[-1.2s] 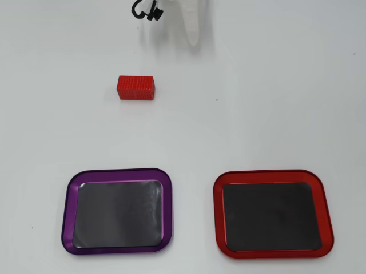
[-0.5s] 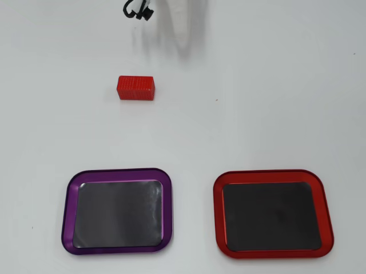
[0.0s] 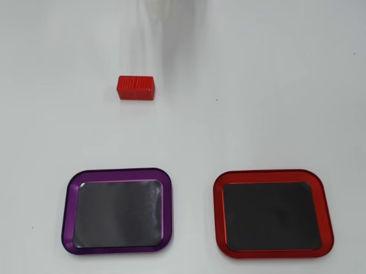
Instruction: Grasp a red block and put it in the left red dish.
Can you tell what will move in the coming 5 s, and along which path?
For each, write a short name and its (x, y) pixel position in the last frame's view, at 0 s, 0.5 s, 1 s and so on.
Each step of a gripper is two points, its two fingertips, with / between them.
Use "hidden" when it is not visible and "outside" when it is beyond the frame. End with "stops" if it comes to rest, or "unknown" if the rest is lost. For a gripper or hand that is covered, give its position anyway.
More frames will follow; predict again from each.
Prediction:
red block: (136, 88) (136, 88) (136, 88) (136, 88) (136, 87) (145, 75) (191, 29) (233, 22) (267, 90) (292, 162) (303, 203)
gripper: (159, 24)/(157, 27) (124, 44)/(117, 64) (122, 61)/(118, 85) (133, 75)/(132, 100) (143, 83)/(144, 98) (143, 82)/(143, 86) (152, 43)/(154, 43) (234, 15)/(237, 9) (275, 98)/(279, 96) (287, 162)/(291, 163) (291, 186)/(295, 189)

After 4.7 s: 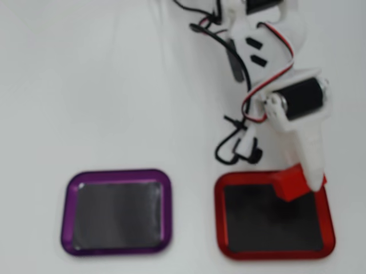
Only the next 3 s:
red block: (299, 181) (306, 218) (303, 226) stops
gripper: (292, 177)/(296, 179) (291, 186)/(297, 190) (282, 176)/(293, 184) (271, 55)/(291, 63) (186, 6)/(192, 10) (181, 36)/(184, 38) (180, 37)/(179, 47)

